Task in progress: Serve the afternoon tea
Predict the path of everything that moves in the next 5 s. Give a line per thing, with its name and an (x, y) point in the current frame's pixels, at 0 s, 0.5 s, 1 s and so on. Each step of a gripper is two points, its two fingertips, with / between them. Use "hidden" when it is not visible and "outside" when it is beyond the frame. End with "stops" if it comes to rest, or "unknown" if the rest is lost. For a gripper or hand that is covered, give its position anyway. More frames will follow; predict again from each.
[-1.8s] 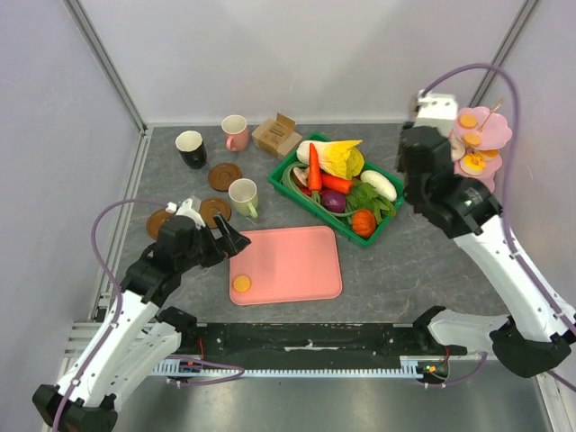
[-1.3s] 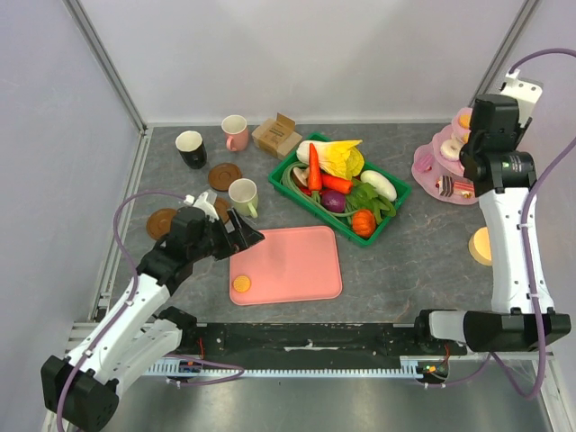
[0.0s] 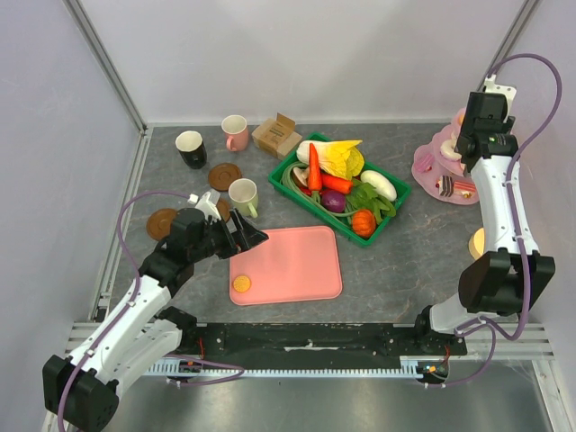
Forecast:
orange biscuit: (241, 283) (241, 283) (241, 283) (241, 283) (241, 283) (241, 283) (241, 283) (242, 283) (242, 281) (243, 278) (243, 267)
metal tongs: hidden hidden (452, 156) (335, 212) (277, 283) (273, 295) (268, 297) (265, 295) (265, 292) (265, 290) (264, 281)
robot's left gripper: (247, 243)/(266, 236) (247, 243)/(266, 236) (244, 246)/(264, 238) (222, 243)/(245, 233) (218, 252)/(241, 241) stops
robot's right gripper: (475, 147)/(495, 151) (482, 139)/(503, 145) (456, 142)/(477, 147) (322, 223)/(337, 213) (284, 291)/(290, 273) (280, 299)/(285, 280) (277, 301)/(282, 281) (276, 297)/(282, 278) (274, 298)/(281, 280) (276, 294)/(283, 277) (278, 291)/(283, 278)

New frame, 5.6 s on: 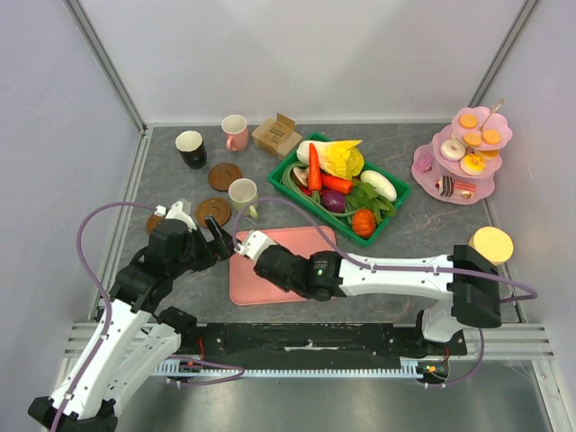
orange biscuit: (243, 247) (337, 136) hidden hidden hidden (492, 123) stops
metal tongs: (264, 267) (350, 175) (466, 122) (509, 122) (506, 130) (497, 135) (490, 140) (489, 140) (515, 131) (431, 135) (394, 182)
robot's left gripper: (216, 253)/(240, 242) (222, 249)/(246, 238) (232, 247)/(255, 236) (237, 247)/(260, 237) (240, 245)/(261, 236) (240, 245)/(262, 235) (240, 245)/(262, 235) (240, 244)/(262, 235) (240, 244)/(262, 235) (240, 244)/(261, 234) (236, 249)/(258, 239)
robot's right gripper: (278, 270)/(285, 261) (348, 171)/(360, 168) (484, 101)/(497, 106) (513, 119)/(524, 124) (508, 127)/(519, 132) (496, 133)/(506, 139) (489, 136)/(503, 143) (487, 136)/(503, 145) (513, 129)/(529, 139) (493, 105)/(509, 114) (364, 194)/(380, 196)

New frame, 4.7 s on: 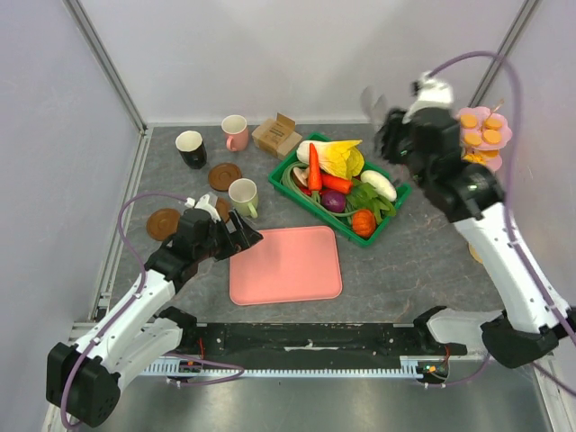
metal tongs: (387, 138) (400, 223) (393, 250) (393, 256) (393, 261) stops
light green mug: (244, 197) (244, 197) (244, 197) (244, 197) (244, 197) (244, 197) (244, 197) (244, 196) (246, 190) (239, 182) (219, 159)
robot's left gripper: (239, 246)/(261, 236) (234, 252)/(256, 242) (232, 257)/(254, 246) (231, 258)/(253, 247) (231, 251)/(253, 239) (238, 229)/(261, 215) (239, 215)/(262, 205) (244, 210)/(257, 206) (248, 207)/(252, 206) (239, 194)/(243, 194) (219, 169)/(222, 168)
robot's right gripper: (380, 134)/(397, 136) (396, 217)/(411, 223) (401, 241)/(417, 249) (389, 246)/(413, 257) (381, 239)/(410, 250) (384, 218)/(412, 228) (382, 221)/(410, 230) stops

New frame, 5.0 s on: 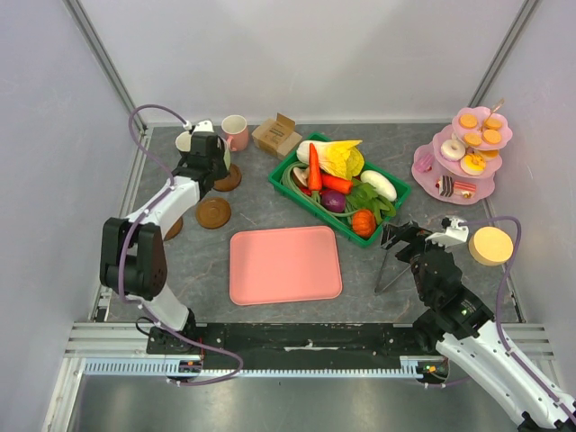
pink mug: (235, 133) (235, 133) (235, 133) (235, 133) (235, 133) (235, 133) (235, 133) (235, 133) (235, 133) (238, 129) (251, 120)
robot's left gripper: (218, 169)/(222, 168) (219, 173)/(223, 172) (221, 173)/(225, 173) (213, 169)/(234, 165) (209, 143)/(234, 138) (218, 132)/(242, 131) (221, 135)/(243, 134) (225, 141)/(241, 141) (230, 140)/(238, 140) (233, 139)/(236, 139) (252, 122)/(255, 122)

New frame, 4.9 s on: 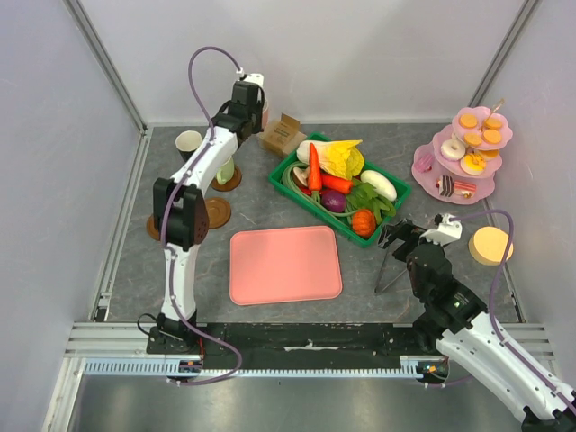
pink mug: (256, 113) (221, 168) (199, 209) (204, 206) (209, 202) stops
robot's left gripper: (252, 122)/(254, 123) (217, 160)/(220, 160) (198, 224)/(201, 223) (205, 214)/(207, 213) (208, 214)/(210, 214) (198, 212)/(216, 206) (183, 174)/(210, 160) (178, 160)/(202, 147) (182, 162)/(202, 151) stops

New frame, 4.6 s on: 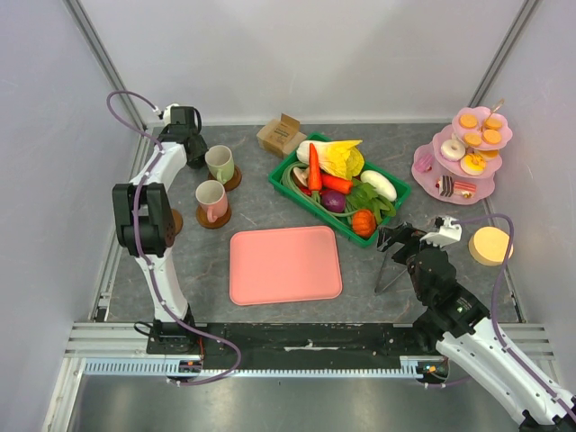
black mug: (192, 149) (192, 149) (192, 149) (192, 149) (192, 149) (192, 148) (186, 156) (176, 171) (167, 184) (162, 193) (165, 202)
robot's left gripper: (182, 159)/(198, 151) (184, 160)/(199, 154) (189, 160)/(203, 156) (191, 159)/(202, 156) (192, 160)/(200, 158) (194, 162)/(198, 161) (187, 167)/(191, 166) (170, 171)/(174, 169) (156, 173)/(160, 171) (143, 193)/(146, 191) (144, 203)/(148, 200)

